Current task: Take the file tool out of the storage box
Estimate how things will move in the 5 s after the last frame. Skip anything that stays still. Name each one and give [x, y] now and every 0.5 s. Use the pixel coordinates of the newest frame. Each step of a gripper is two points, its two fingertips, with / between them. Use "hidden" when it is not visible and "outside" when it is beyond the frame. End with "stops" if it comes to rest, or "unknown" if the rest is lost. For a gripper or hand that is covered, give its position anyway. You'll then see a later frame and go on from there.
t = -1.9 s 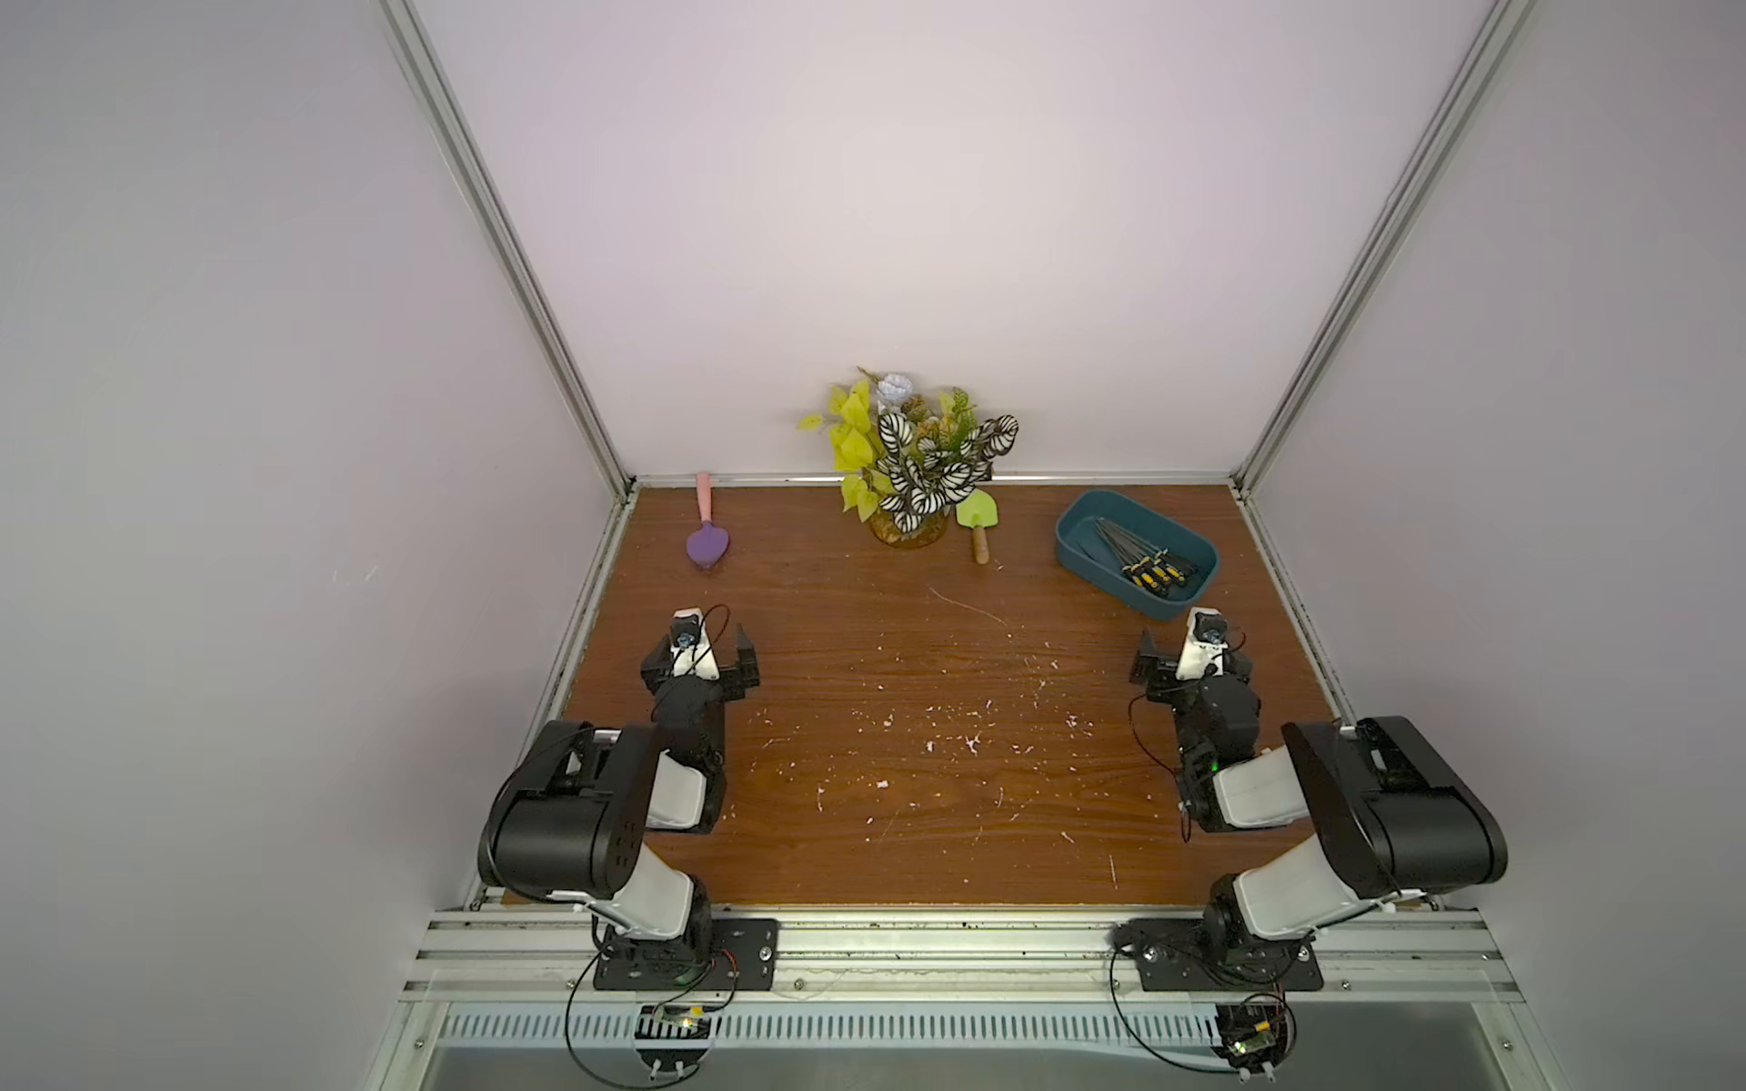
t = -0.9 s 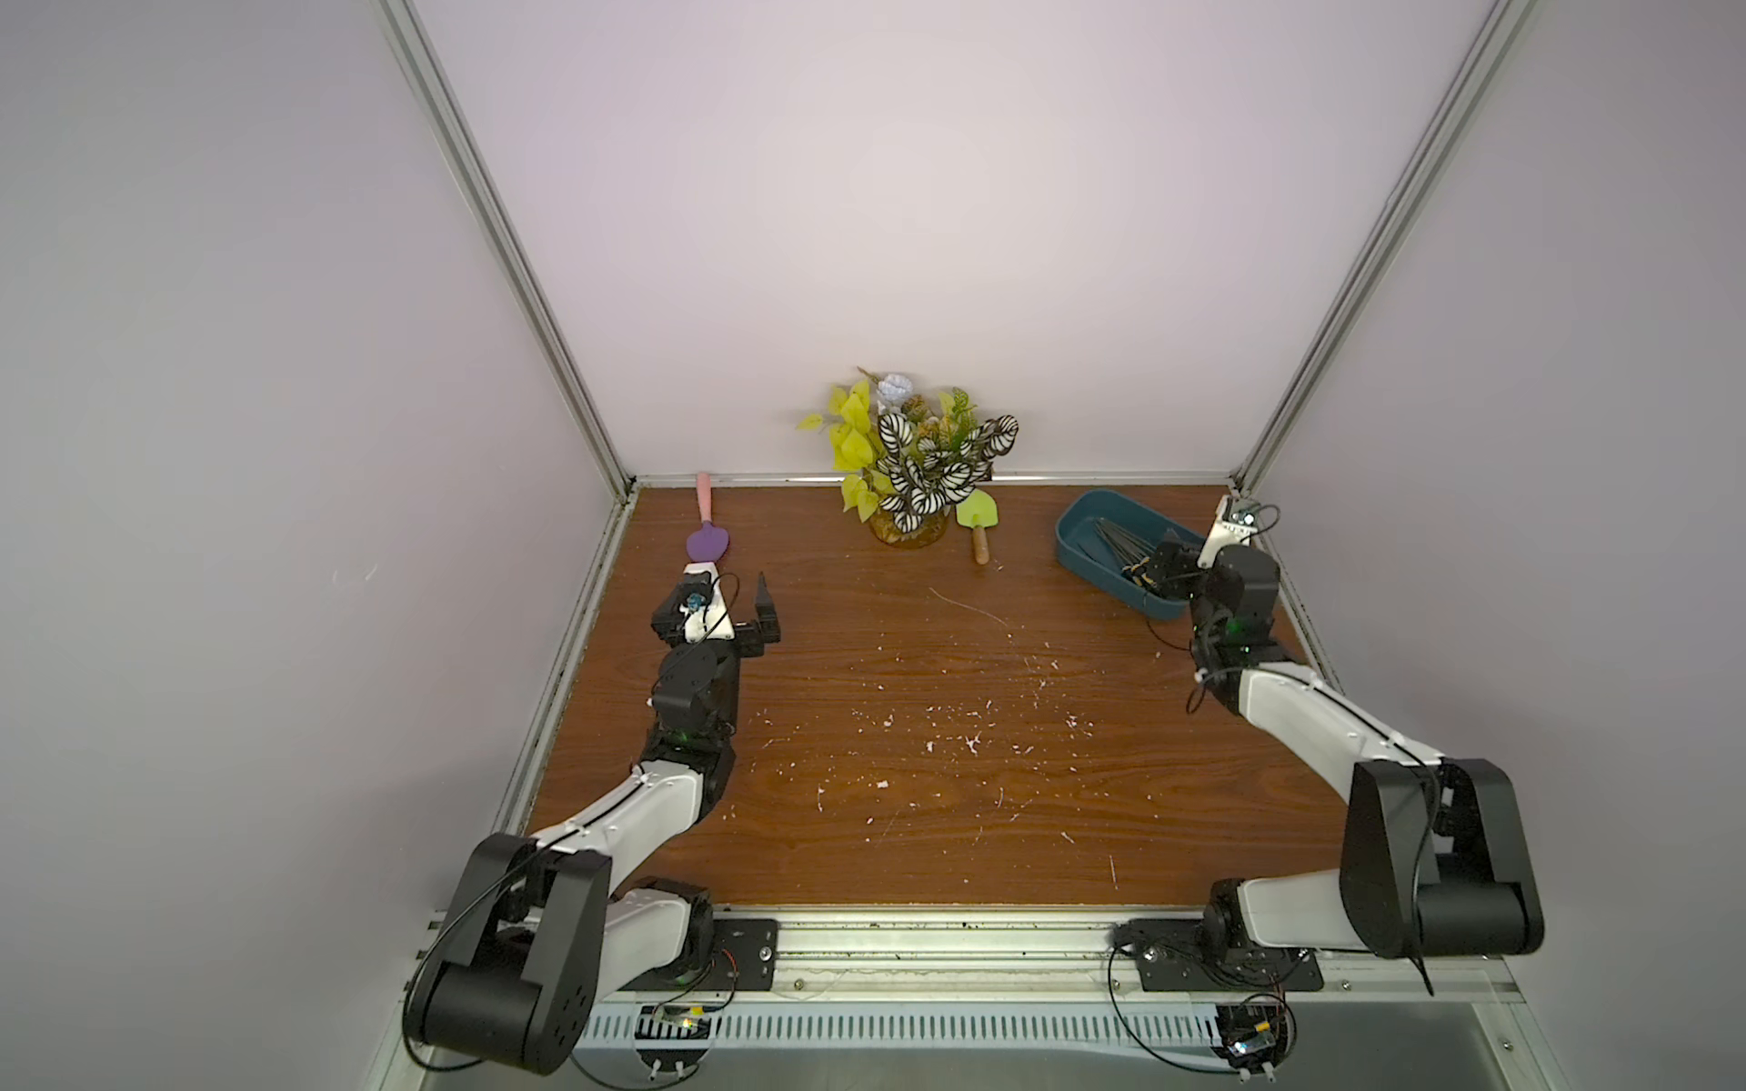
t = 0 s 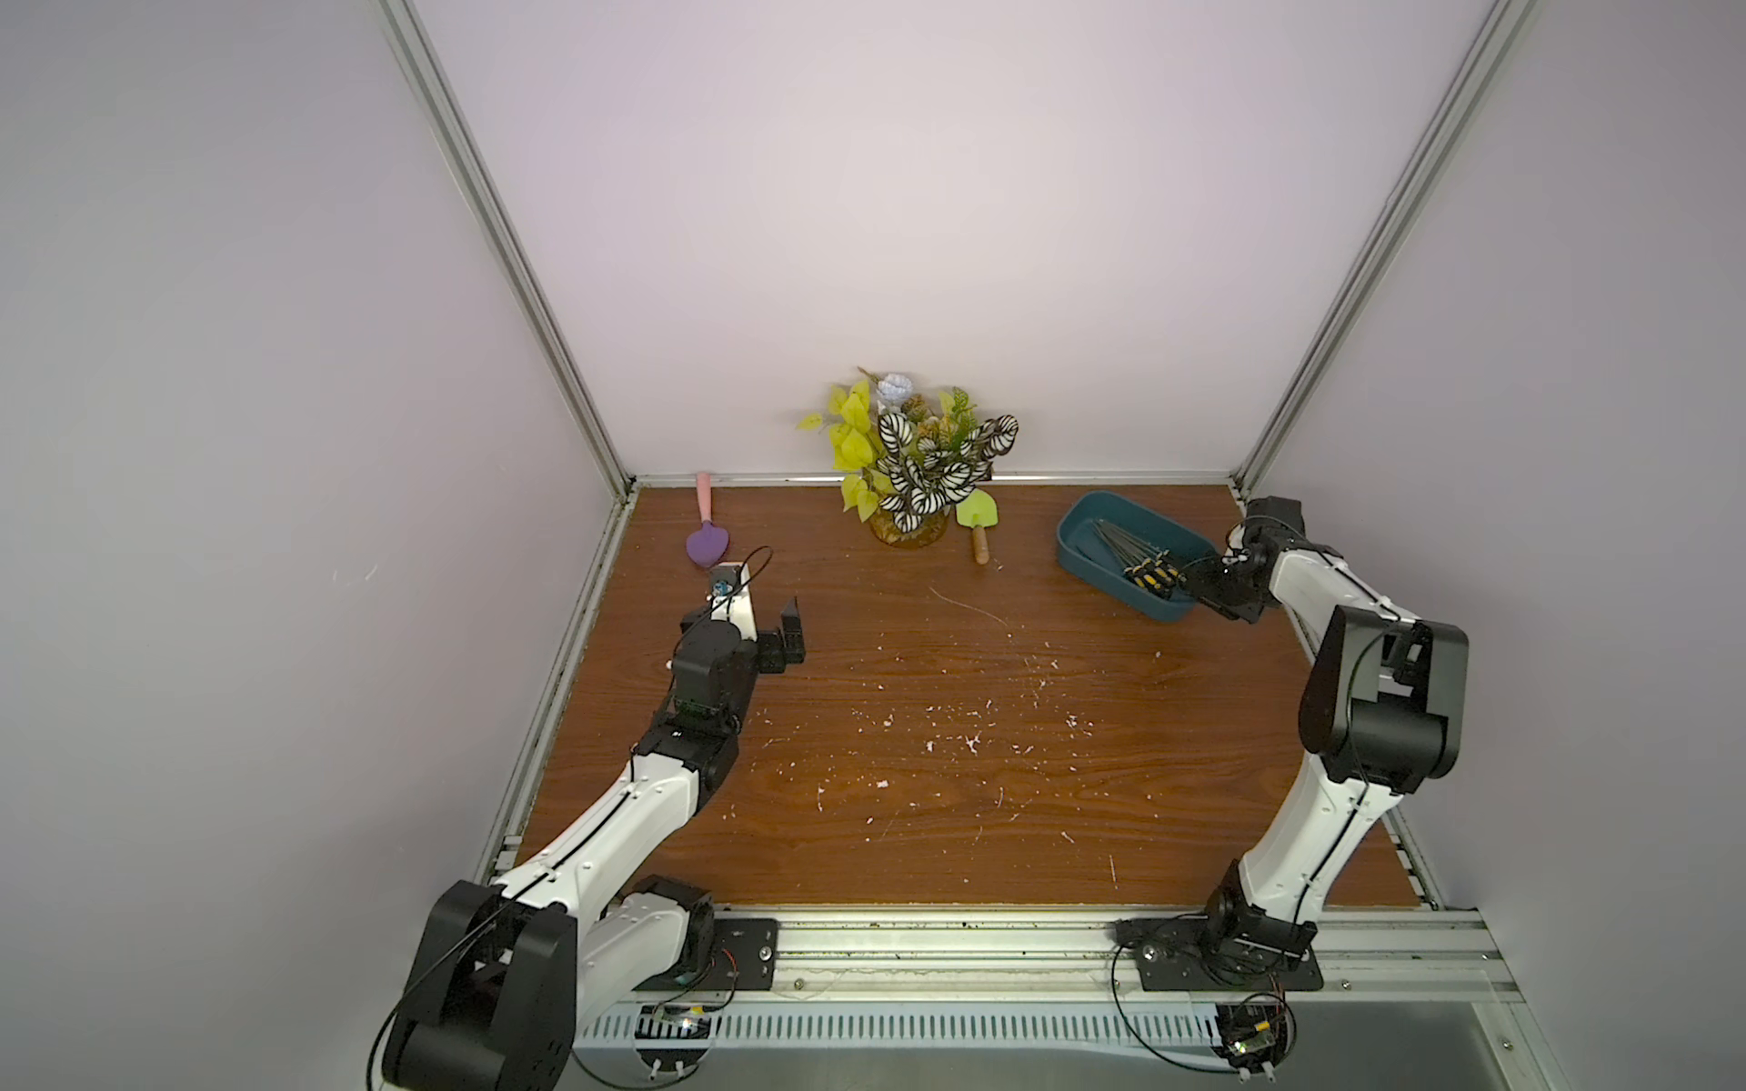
teal storage box: [1138, 554] [1135, 587] [1062, 635] [988, 682] [963, 698] [963, 698] [962, 700] [928, 696] [824, 670] [791, 660] [786, 660]
file with black and yellow handle: [1140, 562] [1133, 589] [1058, 636] [983, 683] [958, 698] [958, 698] [958, 700] [929, 696] [827, 670] [794, 660] [791, 660]
file with black and yellow handle: [1138, 565] [1133, 595] [1061, 643] [990, 690] [966, 706] [966, 706] [966, 707] [941, 700] [841, 668] [807, 657] [802, 657]
file with black and yellow handle: [1132, 567] [1128, 603] [1061, 652] [994, 701] [971, 717] [971, 717] [973, 717] [950, 708] [852, 673] [818, 663] [813, 663]
file with black and yellow handle: [1146, 559] [1133, 592] [1058, 641] [983, 690] [958, 706] [958, 706] [958, 708] [933, 704] [835, 676] [802, 666] [797, 666]
robot's left gripper: [728, 602]/[795, 600] [733, 588]/[800, 587] [755, 568]/[820, 575] [788, 584]/[847, 604] [864, 612]/[912, 646] [924, 630]/[956, 659] [932, 651]/[941, 659] [893, 679]/[895, 680] [777, 671]/[779, 671] [733, 656]/[750, 655] [729, 620]/[774, 613]
robot's right gripper: [1198, 592]/[1212, 600] [1213, 618]/[1215, 620] [1165, 663]/[1168, 664] [1057, 680]/[1059, 679] [1027, 618]/[1063, 609] [1052, 640]/[1088, 636] [1056, 640]/[1092, 637] [1048, 647]/[1078, 645] [1013, 650]/[1041, 648] [986, 655]/[1013, 651] [980, 647]/[1007, 643]

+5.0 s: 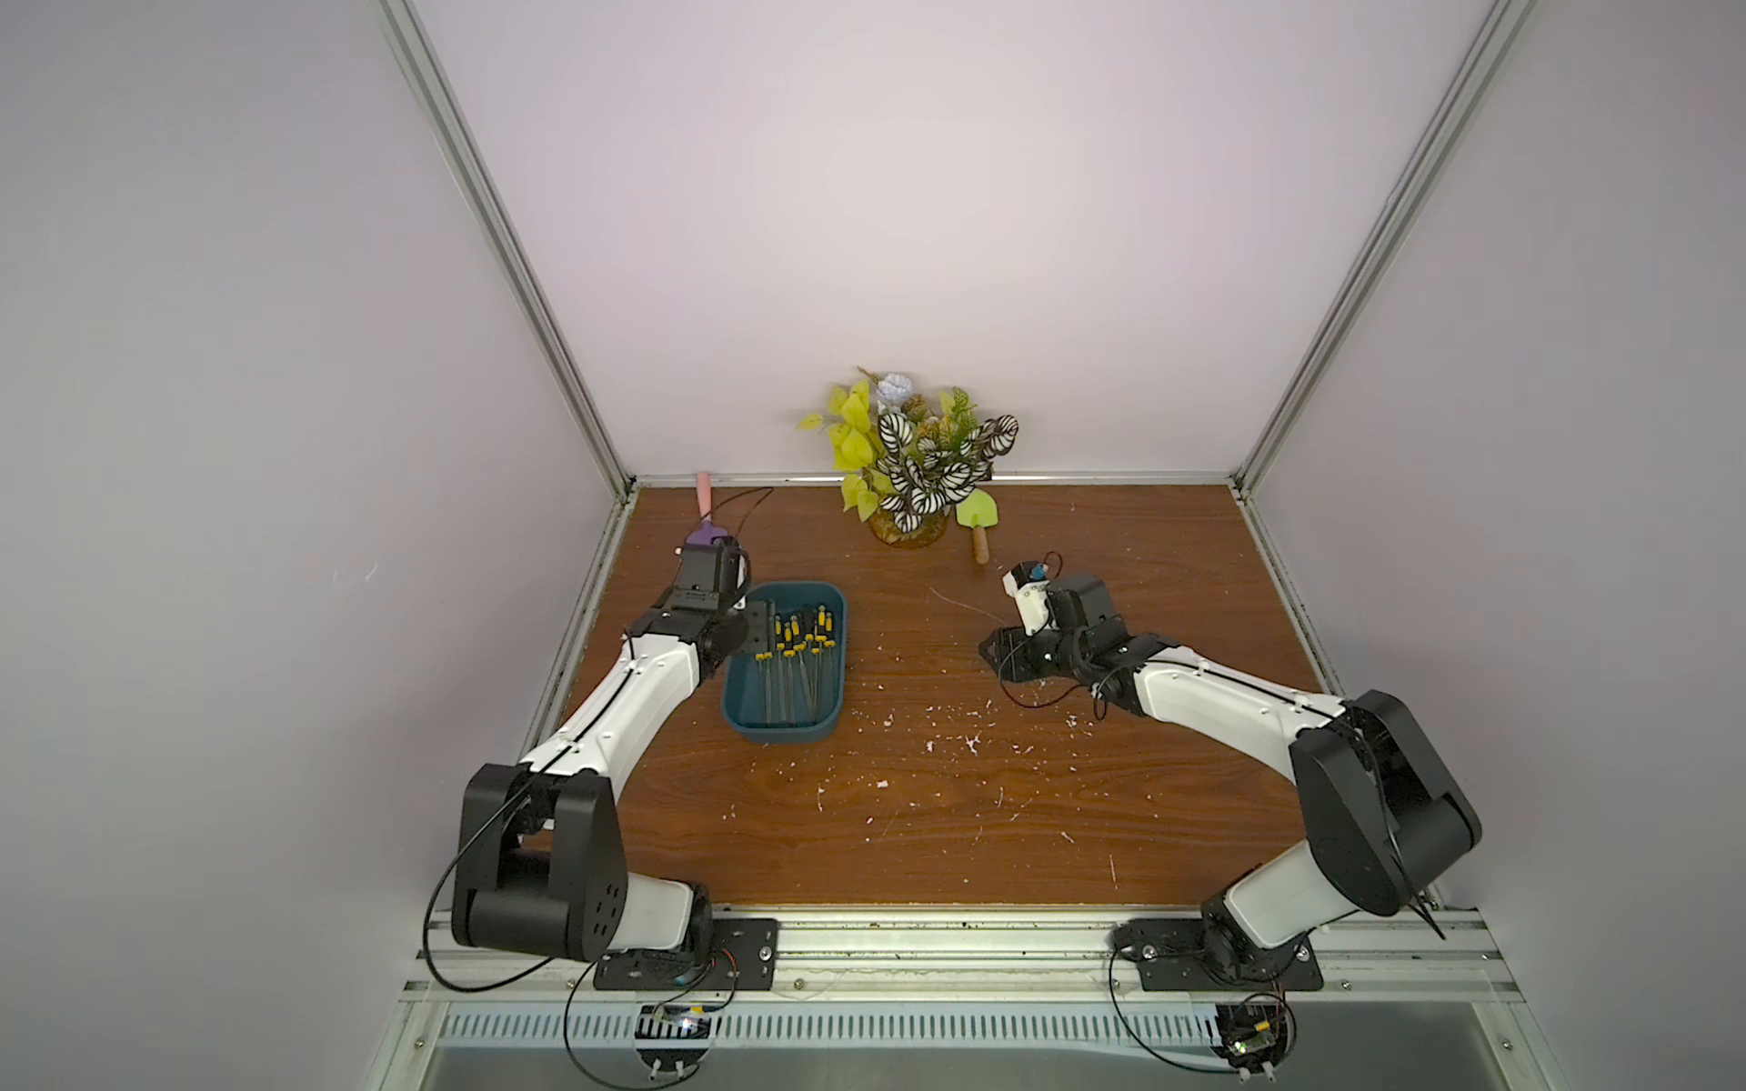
file with black and yellow handle: [791, 660] [791, 660] [791, 660] [800, 659] [845, 655] [881, 655] [879, 668] [873, 670] stops
robot's left gripper: [726, 626]/[771, 620] [778, 639]/[810, 631] [787, 625]/[811, 619] [794, 630]/[801, 628] [800, 562]/[807, 560] [887, 620]/[893, 619] [880, 641]/[889, 640] [873, 638]/[893, 637] [844, 585]/[867, 582] [800, 618]/[823, 615] [808, 622]/[831, 620]

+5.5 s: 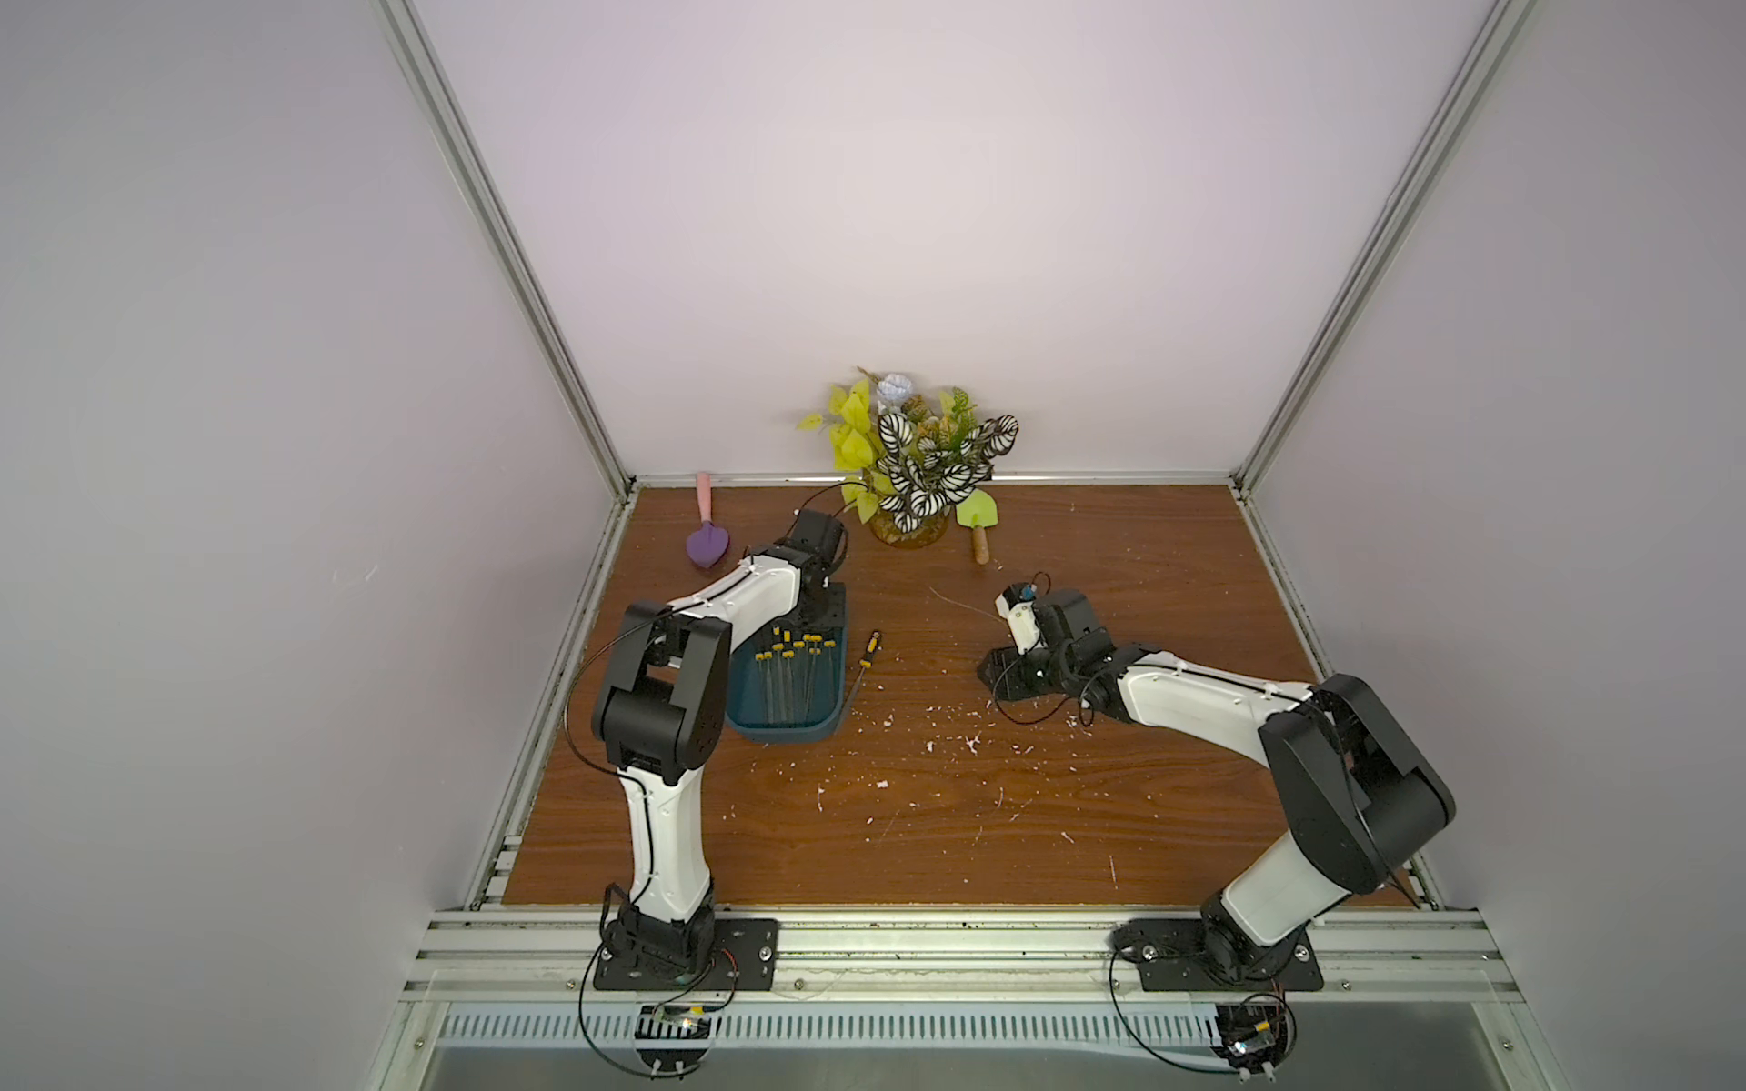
file with black and yellow handle: [808, 655] [805, 632] [885, 652] [903, 676] [899, 679] [890, 676] stops
robot's left gripper: [815, 619]/[823, 618] [811, 597]/[817, 597] [894, 610]/[900, 610] [911, 644]/[918, 645] [902, 652]/[908, 652] [886, 643]/[895, 643] [872, 643]/[906, 644] [879, 614]/[927, 616] [812, 602]/[855, 600] [793, 639]/[818, 638] [796, 666]/[809, 666]

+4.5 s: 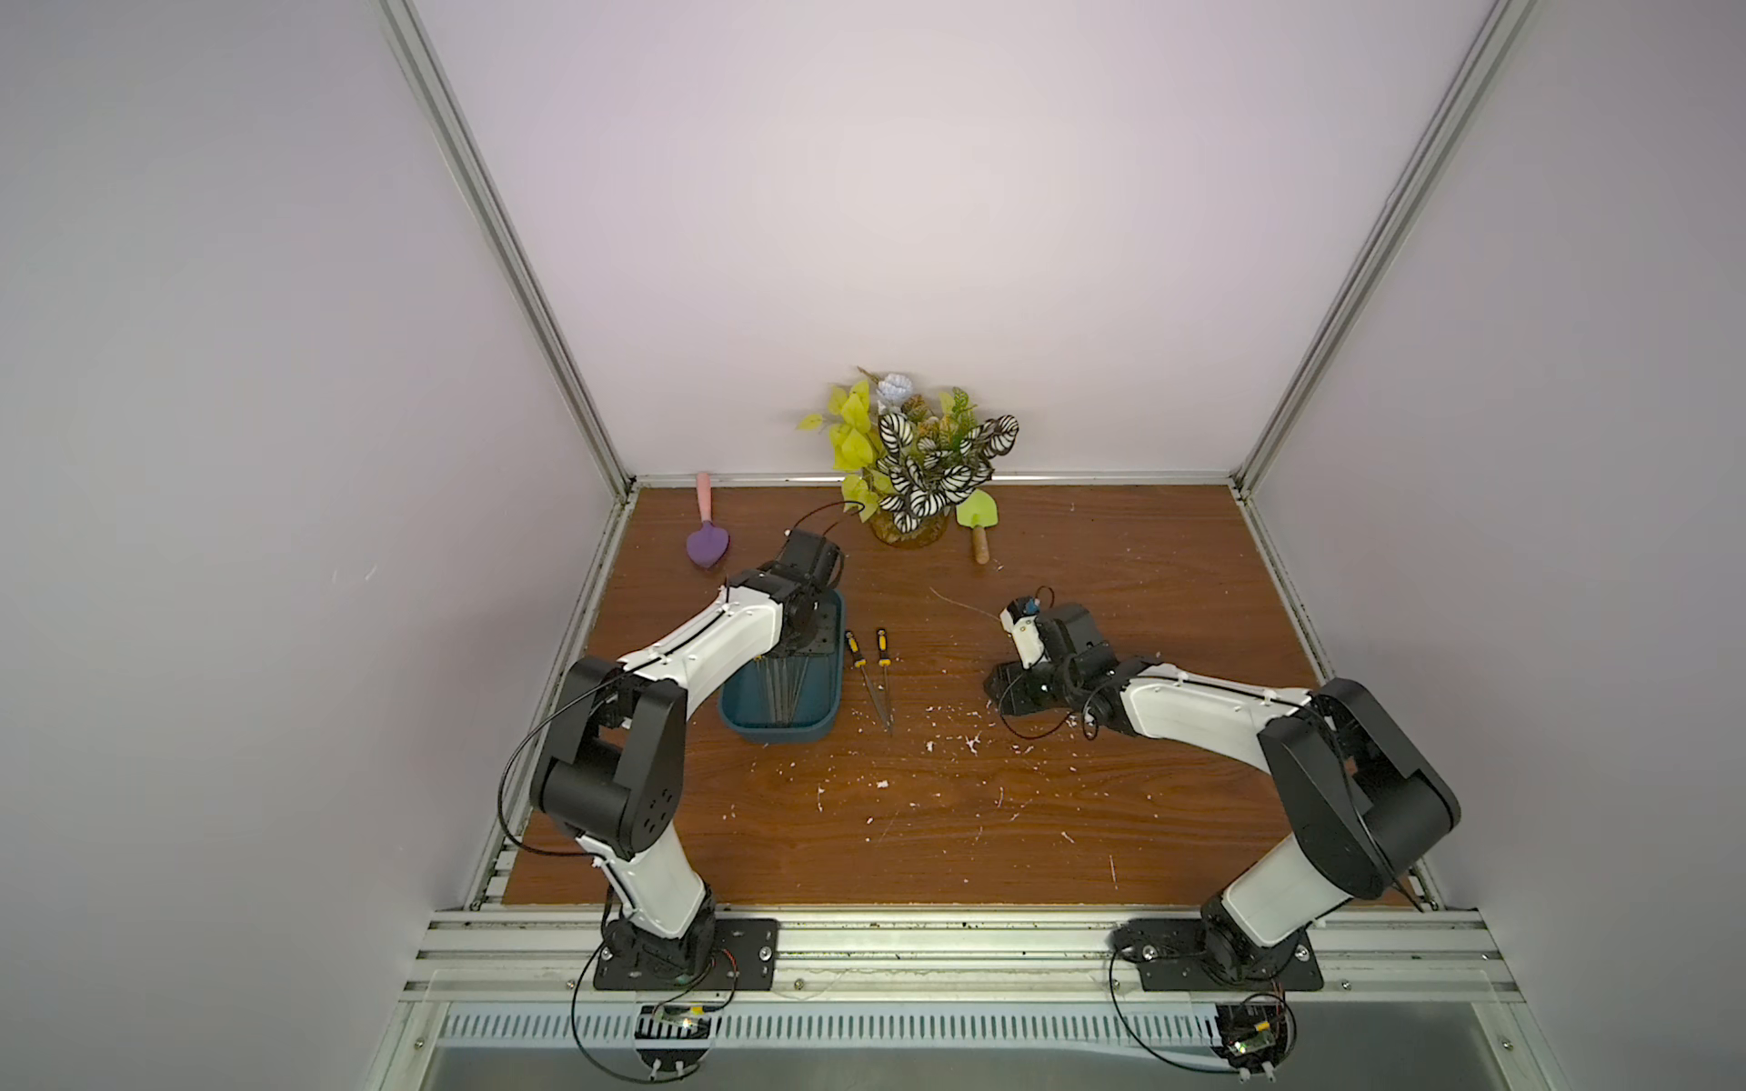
file with black and yellow handle: [810, 663] [810, 663] [810, 663] [810, 663] [810, 663] [813, 652] [842, 626] [874, 618] [883, 619] [911, 647] [922, 664]
robot's left gripper: [793, 639]/[818, 638] [796, 666]/[809, 666] [801, 660]/[811, 660] [806, 657]/[810, 656] [803, 654]/[809, 654] [802, 653]/[802, 653] [844, 628]/[845, 628] [876, 629]/[876, 629] [873, 631]/[879, 632] [807, 622]/[851, 624] [781, 642]/[827, 640]
robot's right gripper: [983, 685]/[1012, 679] [983, 685]/[1011, 680] [983, 687]/[1012, 681] [985, 693]/[1014, 687] [985, 693]/[1014, 687] [982, 686]/[1010, 681] [937, 655]/[961, 651] [892, 597]/[913, 594] [870, 598]/[872, 598] [903, 618]/[910, 617] [911, 647]/[918, 646]

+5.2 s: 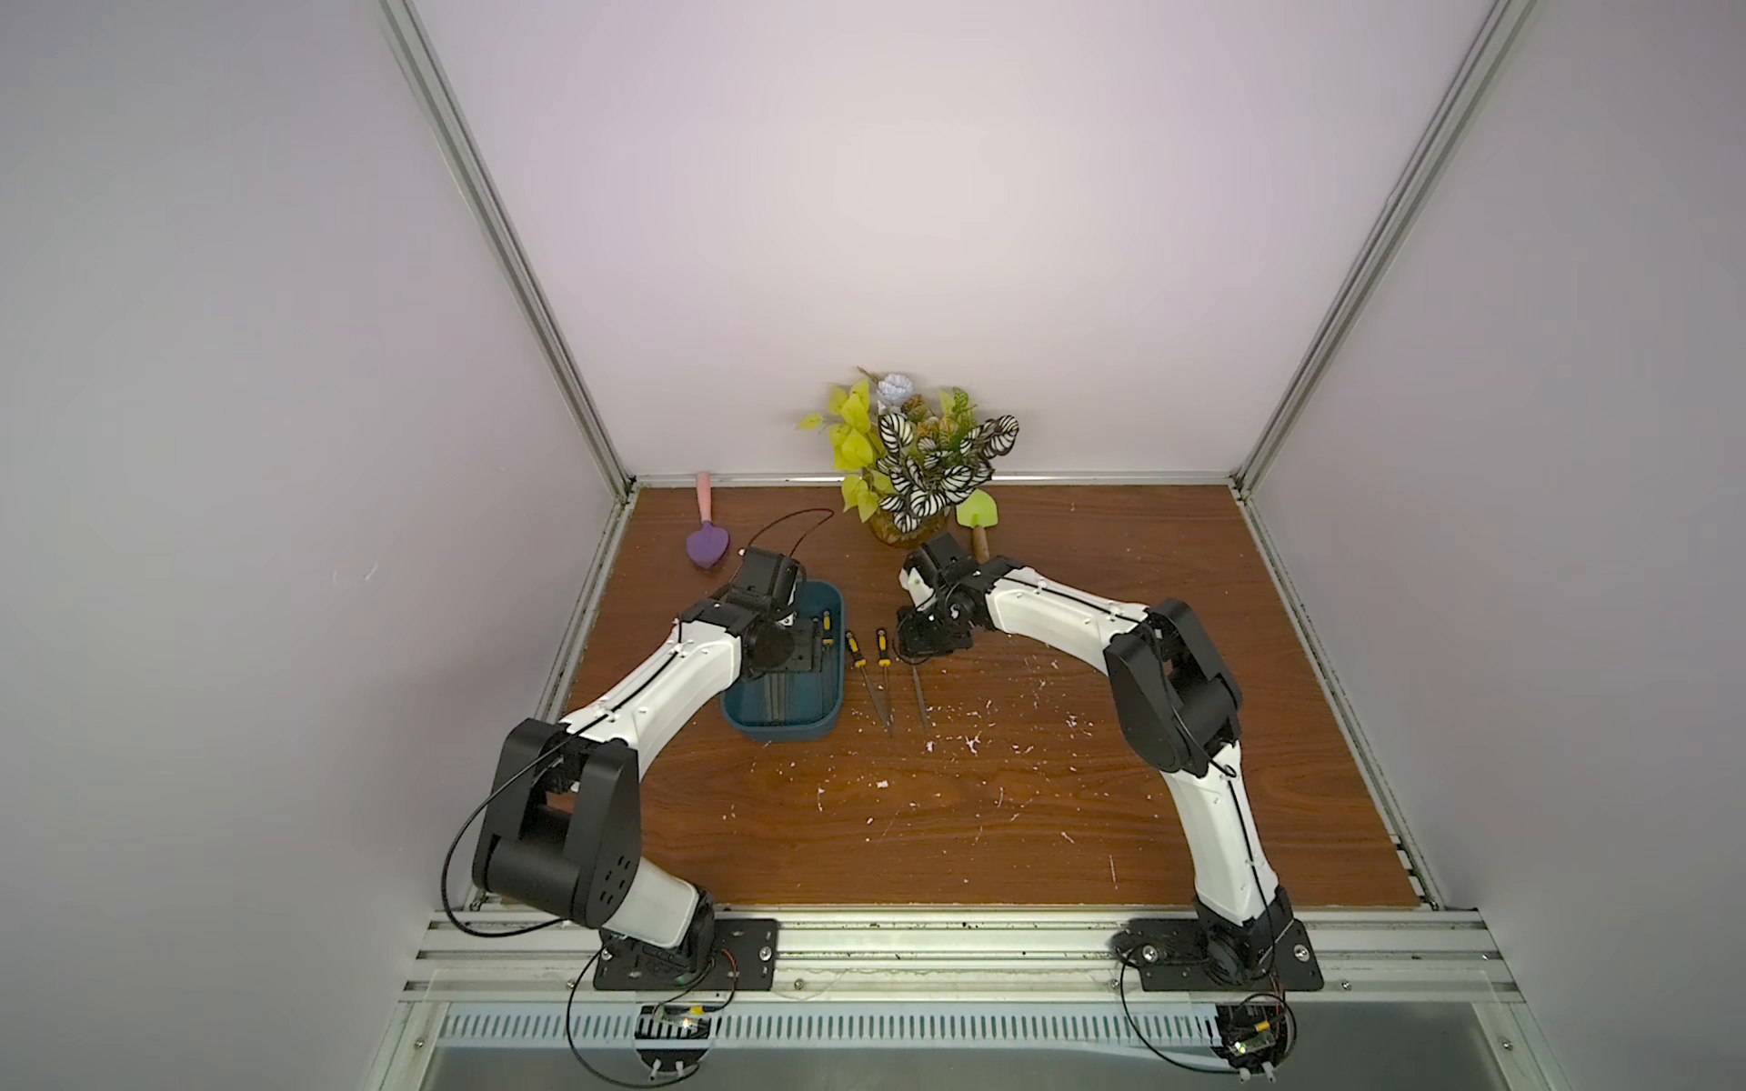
file with black and yellow handle: [794, 666] [794, 666] [794, 666] [794, 666] [794, 666] [794, 666] [794, 666] [794, 666] [794, 666] [806, 641] [834, 625]
robot's left gripper: [770, 652]/[817, 648] [768, 653]/[816, 650] [766, 656]/[814, 653] [787, 645]/[812, 643] [799, 649]/[820, 646] [808, 650]/[827, 647] [814, 661]/[832, 658] [813, 659]/[821, 658] [813, 658]/[814, 658] [808, 647]/[808, 647] [840, 627]/[840, 627]
robot's right gripper: [901, 648]/[908, 648] [901, 649]/[911, 649] [905, 647]/[920, 648] [946, 636]/[964, 637] [957, 660]/[975, 661] [956, 660]/[975, 661] [956, 660]/[975, 661] [956, 664]/[976, 664] [955, 664]/[976, 664] [953, 658]/[973, 658] [901, 622]/[917, 619]

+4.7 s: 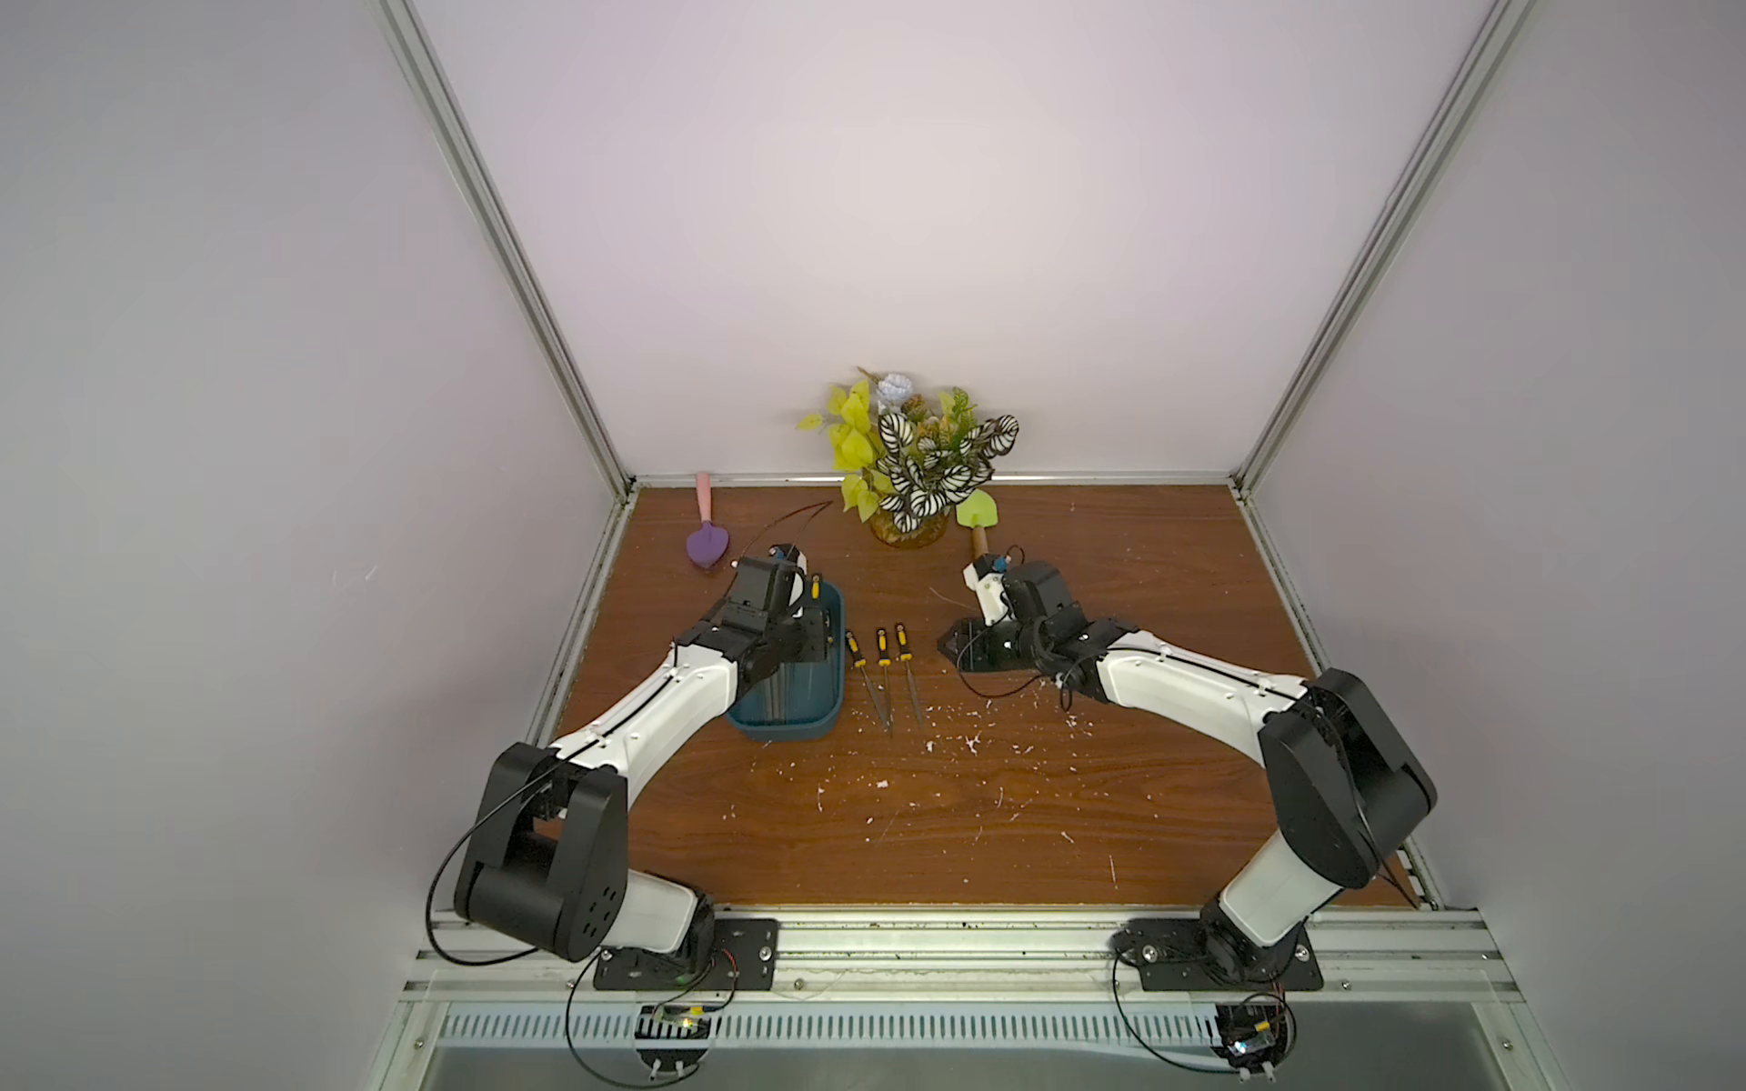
file with black and yellow handle: [813, 627] [844, 623] [862, 623] [869, 629] [870, 633] [867, 636] [895, 634] [947, 653] [956, 678] [939, 678] [927, 674]
robot's left gripper: [817, 628]/[817, 628] [851, 622]/[851, 622] [868, 622]/[868, 622] [869, 628]/[868, 628] [869, 636]/[869, 636] [868, 640]/[868, 640] [869, 647]/[862, 630] [800, 581]/[843, 572] [738, 641]/[797, 626] [737, 654]/[798, 641] [738, 663]/[800, 651]
robot's right gripper: [937, 643]/[956, 643] [892, 610]/[908, 608] [913, 586]/[919, 588] [926, 575]/[921, 576] [892, 590]/[892, 591] [868, 595]/[868, 597] [882, 597]/[883, 597] [938, 621]/[944, 620] [932, 634]/[939, 633] [927, 644]/[933, 643] [917, 637]/[924, 637]

